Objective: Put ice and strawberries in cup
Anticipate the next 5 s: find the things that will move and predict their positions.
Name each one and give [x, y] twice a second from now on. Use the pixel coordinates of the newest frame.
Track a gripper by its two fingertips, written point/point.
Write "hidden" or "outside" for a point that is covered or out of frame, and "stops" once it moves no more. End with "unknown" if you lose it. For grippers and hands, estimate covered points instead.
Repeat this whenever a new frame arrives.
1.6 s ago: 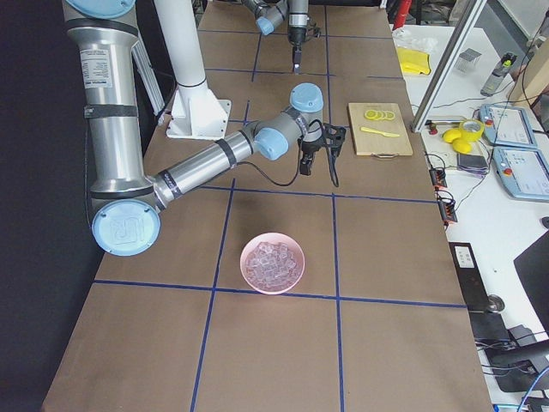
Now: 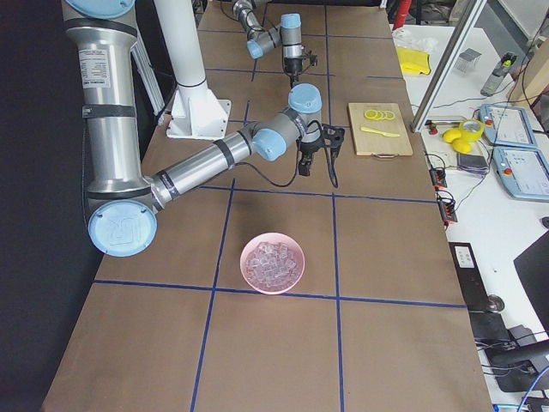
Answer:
left gripper: [294, 97]/[294, 94] [300, 85]/[300, 82] [306, 73]/[306, 70] [312, 42]/[312, 40] outside outside outside outside outside outside outside
right gripper: [304, 173]/[304, 176] [307, 182]/[307, 185] [310, 191]/[310, 194] [325, 223]/[325, 227] [334, 268]/[334, 272] [332, 293]/[332, 298] [328, 294]/[328, 299] [328, 289]/[328, 294] [326, 284]/[326, 289] [322, 282]/[322, 287] [318, 276]/[318, 280]

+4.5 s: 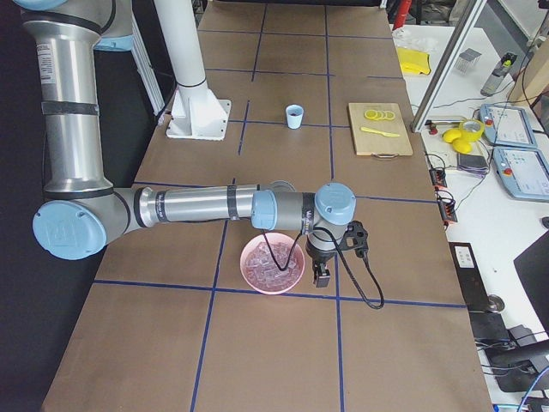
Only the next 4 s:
right gripper: [322, 282]/[322, 287] [318, 275]/[318, 280] [316, 269]/[316, 274] [316, 263]/[316, 267] [316, 257]/[316, 261] [317, 252]/[317, 257] stops

